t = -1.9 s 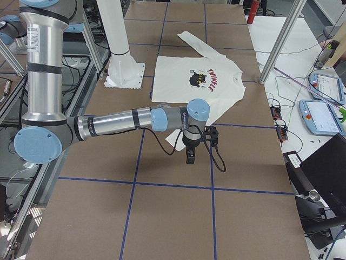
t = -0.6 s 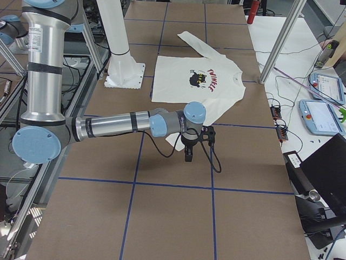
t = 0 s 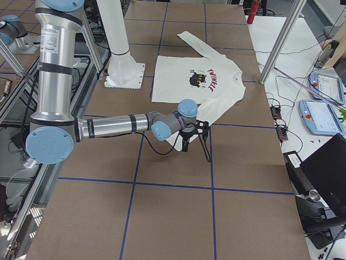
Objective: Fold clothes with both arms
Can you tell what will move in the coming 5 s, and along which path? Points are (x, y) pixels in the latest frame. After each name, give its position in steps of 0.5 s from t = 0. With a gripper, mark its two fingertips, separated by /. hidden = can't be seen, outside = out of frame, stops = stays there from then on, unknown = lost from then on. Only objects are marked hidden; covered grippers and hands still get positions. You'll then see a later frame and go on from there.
robot's left gripper: outside outside outside outside outside outside outside outside/(196, 1) (195, 19)/(195, 22) (191, 27)/(191, 31) (188, 29)/(189, 32)
robot's right gripper: (187, 135)/(185, 150) (184, 139)/(181, 152) (181, 144)/(178, 153) (179, 147)/(179, 147) (186, 123)/(185, 123) (205, 78)/(205, 79) (211, 55)/(211, 55) (208, 51)/(207, 54) (207, 41)/(204, 50) (206, 45)/(201, 56) (205, 52)/(200, 63)

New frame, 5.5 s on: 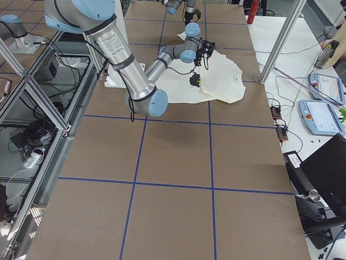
robot's left gripper: (186, 31)/(186, 34) (185, 33)/(185, 34) (184, 34)/(184, 34) (193, 39)/(193, 39) (210, 52)/(210, 52) (212, 74)/(212, 74) (210, 82)/(211, 82) (196, 70)/(199, 70) (187, 55)/(189, 55) stops
robot's right gripper: (205, 54)/(200, 65) (205, 54)/(200, 66) (204, 55)/(199, 66) (204, 65)/(199, 77) (206, 78)/(201, 91) (207, 84)/(203, 98) (206, 86)/(202, 100) (200, 87)/(195, 100) (177, 87)/(172, 98) (162, 90)/(155, 99) (158, 94)/(151, 102)

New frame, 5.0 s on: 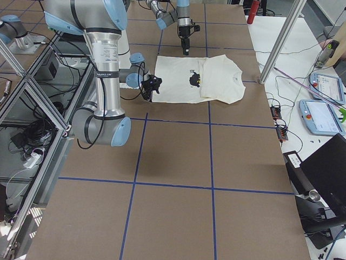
robot's left gripper: (185, 55)/(187, 56) (184, 57)/(186, 57) (184, 57)/(186, 57) (172, 58)/(174, 60) (161, 55)/(162, 59) (159, 54)/(161, 58) (158, 54)/(159, 58) (157, 55)/(158, 58) (157, 55)/(158, 58) (157, 57)/(157, 57) (154, 53)/(154, 53)
robot's right gripper: (158, 94)/(151, 102) (156, 98)/(151, 102) (153, 100)/(153, 100) (151, 97)/(151, 97) (150, 96)/(150, 96) stops

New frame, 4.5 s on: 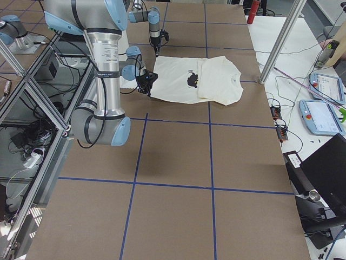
cream long-sleeved printed shirt: (196, 79) (193, 78) (194, 77) (200, 79) (205, 79) (210, 79) stops
robot's left gripper: (157, 57)/(157, 57) (153, 52)/(153, 52) (153, 45)/(153, 45) (178, 46)/(178, 46) (206, 47)/(206, 47) (218, 50)/(218, 50) (221, 53)/(221, 53) (222, 53)/(223, 54) (221, 53)/(222, 54) (218, 53)/(219, 54) (217, 53)/(218, 54)
robot's right gripper: (150, 96)/(150, 96) (149, 94)/(148, 94) (152, 86)/(152, 87) (180, 86)/(180, 87) (207, 94)/(207, 94) (223, 97)/(222, 97) (226, 100)/(226, 100) (226, 96)/(226, 98) (211, 90)/(206, 96) (201, 88)/(196, 95) (198, 90)/(193, 97)

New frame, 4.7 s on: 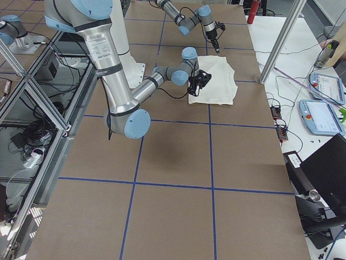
robot's right gripper: (201, 89)/(195, 96) (196, 91)/(190, 97) (194, 95)/(187, 102) (193, 98)/(187, 104) (192, 100)/(188, 103) (191, 101)/(191, 101) (191, 101)/(191, 101) (195, 100)/(191, 103) (193, 100)/(188, 104) (191, 102)/(190, 102) (191, 101)/(191, 101)

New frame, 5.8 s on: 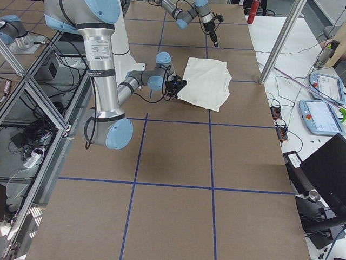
cream long-sleeved printed shirt: (205, 83) (193, 87) (182, 90) (172, 93) (172, 93) (172, 93) (172, 93) (173, 92) (174, 91) (184, 85) (196, 77)
robot's left gripper: (216, 47)/(217, 48) (206, 48)/(207, 48) (190, 53)/(192, 53) (176, 62)/(179, 64) (175, 64)/(178, 65) (177, 64)/(179, 66) (178, 65)/(180, 66) (179, 65)/(180, 66) (182, 64)/(182, 64) (199, 57)/(199, 57) (228, 58)/(228, 58)
robot's right gripper: (176, 97)/(176, 97) (145, 94)/(145, 94) (131, 89)/(127, 93) (155, 85)/(145, 94) (164, 85)/(155, 94) (166, 88)/(157, 97) (166, 89)/(157, 98) (165, 89)/(156, 98) (165, 89)/(156, 99) (166, 86)/(157, 95) (171, 81)/(163, 91)

